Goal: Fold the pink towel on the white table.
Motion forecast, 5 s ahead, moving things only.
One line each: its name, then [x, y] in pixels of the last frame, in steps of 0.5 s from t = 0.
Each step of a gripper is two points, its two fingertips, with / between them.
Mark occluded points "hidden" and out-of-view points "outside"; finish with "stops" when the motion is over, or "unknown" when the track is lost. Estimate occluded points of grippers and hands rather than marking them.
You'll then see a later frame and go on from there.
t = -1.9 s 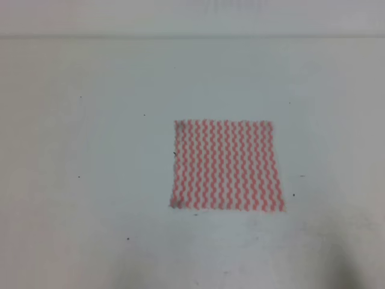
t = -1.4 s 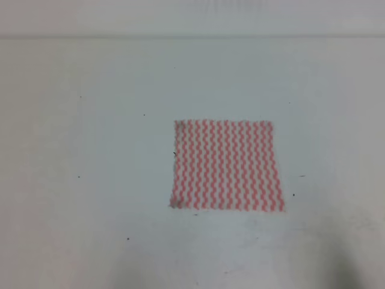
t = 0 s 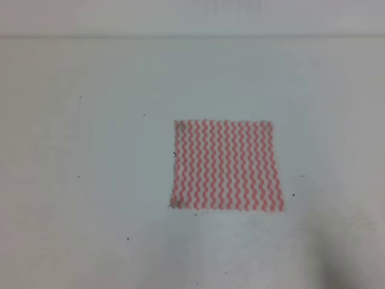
left gripper: outside outside outside [40, 181]/[31, 157] [91, 160]/[82, 140] [128, 150]/[115, 149] [155, 169]/[135, 168] [177, 180]/[149, 175] [180, 174]/[149, 170] [181, 172]/[155, 169] [185, 183]/[163, 182]
right gripper: outside outside outside outside [359, 188]/[379, 194] [333, 184]/[351, 184] [298, 189]/[317, 187] [276, 197]/[295, 196] [271, 206]/[289, 205] [273, 207]/[285, 207] [272, 195]/[277, 195]

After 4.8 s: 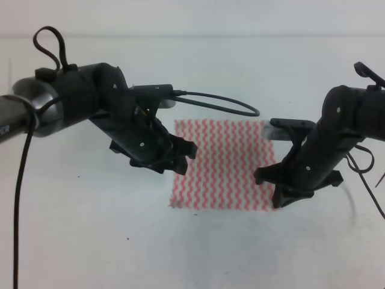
pink and white zigzag towel: [226, 166] [221, 161] [221, 161] [221, 161] [221, 161] [221, 160] [221, 159] [221, 159] [221, 158] [221, 158] [222, 155]
left gripper: [183, 173]/[161, 172] [188, 198]/[167, 196] [188, 201]/[167, 198] [183, 202]/[162, 199] [196, 207]/[178, 205] [183, 199]/[178, 198] [180, 199]/[174, 199] [177, 205]/[164, 202] [187, 203]/[166, 200] [187, 198]/[176, 198] [183, 194]/[179, 194]
right gripper: [276, 207]/[281, 207] [266, 177]/[270, 177] [265, 175]/[269, 175] [265, 175]/[269, 175] [265, 175]/[269, 175] [265, 173]/[269, 173] [265, 173]/[269, 173] [265, 173]/[269, 173] [265, 172]/[269, 172] [265, 171]/[269, 171] [264, 168]/[268, 168]

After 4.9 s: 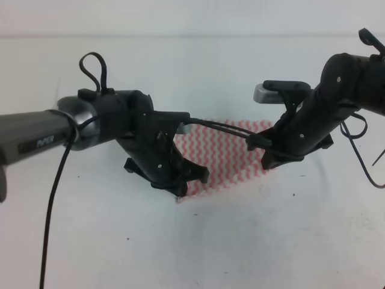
pink and white zigzag towel: [221, 155] [223, 153] [224, 149] [225, 147] [225, 146] [225, 143] stops
left gripper: [183, 196]/[179, 196] [182, 187]/[177, 187] [185, 170]/[181, 170] [187, 161]/[182, 161] [186, 161]/[181, 161] [187, 144]/[183, 144] [188, 147]/[183, 146] [186, 152]/[180, 152] [183, 139]/[177, 138] [188, 133]/[174, 131] [199, 148]/[177, 143]
right gripper: [264, 169]/[268, 169] [263, 166]/[268, 166] [263, 160]/[267, 160] [263, 155]/[268, 155] [264, 153]/[268, 153] [262, 152]/[266, 152] [260, 151]/[264, 150] [260, 147]/[265, 146] [260, 143]/[265, 142] stops

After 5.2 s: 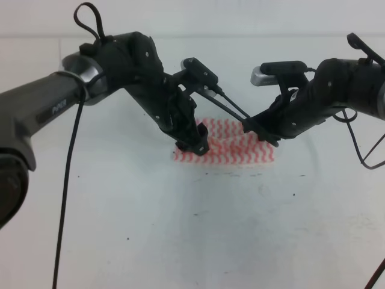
left gripper: [202, 155]/[181, 150] [206, 159]/[186, 155] [203, 151]/[183, 148] [194, 143]/[182, 141] [189, 136]/[182, 136] [187, 132]/[182, 132] [188, 131]/[183, 131] [188, 132]/[183, 132] [188, 131]/[183, 131] [190, 129]/[185, 130] [193, 129]/[185, 131]
right gripper: [260, 140]/[265, 140] [260, 140]/[265, 140] [261, 140]/[265, 140] [261, 137]/[266, 137] [262, 135]/[267, 135] [265, 133]/[269, 133] [265, 136]/[269, 136] [264, 134]/[268, 134] [266, 134]/[271, 134] [269, 132]/[275, 133] [270, 130]/[281, 132]

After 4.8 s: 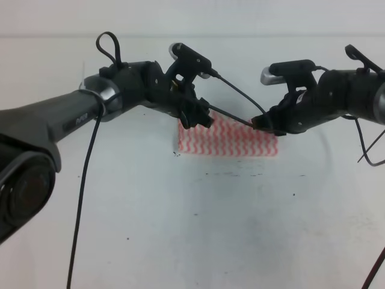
pink and white zigzag towel: [227, 135] [228, 135] [228, 135] [228, 135] [228, 135] [228, 135] [226, 135] [225, 135] [220, 135] [215, 134] [210, 133]
left gripper: [194, 126]/[186, 128] [193, 134]/[185, 136] [190, 136]/[182, 137] [188, 139]/[180, 139] [188, 143]/[180, 143] [188, 143]/[180, 143] [188, 143]/[180, 143] [188, 143]/[180, 143] [195, 143]/[184, 143] [195, 120]/[183, 120] [192, 95]/[182, 96]
right gripper: [268, 132]/[279, 135] [274, 125]/[285, 129] [273, 135]/[287, 136] [271, 145]/[287, 145] [266, 156]/[282, 156] [267, 153]/[279, 153] [267, 144]/[273, 143] [265, 144]/[269, 143] [256, 140]/[261, 139] [246, 132]/[250, 132] [234, 126]/[238, 125]

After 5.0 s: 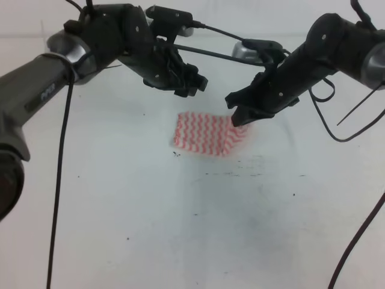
pink and white zigzag towel: [210, 133] [207, 133] [202, 134] stops
left gripper: [192, 95]/[182, 96] [183, 73]/[171, 75] [181, 67]/[169, 69] [181, 66]/[169, 68] [179, 65]/[167, 67] [160, 66]/[152, 65] [175, 81]/[164, 80] [186, 106]/[173, 105] [190, 117]/[177, 114] [197, 132]/[181, 129] [199, 136]/[184, 134]
right gripper: [234, 126]/[238, 125] [214, 123]/[218, 123] [192, 136]/[196, 136] [184, 141]/[188, 141] [176, 140]/[185, 140] [189, 106]/[198, 105] [206, 108]/[216, 107] [222, 118]/[235, 115] [223, 122]/[235, 119] stops

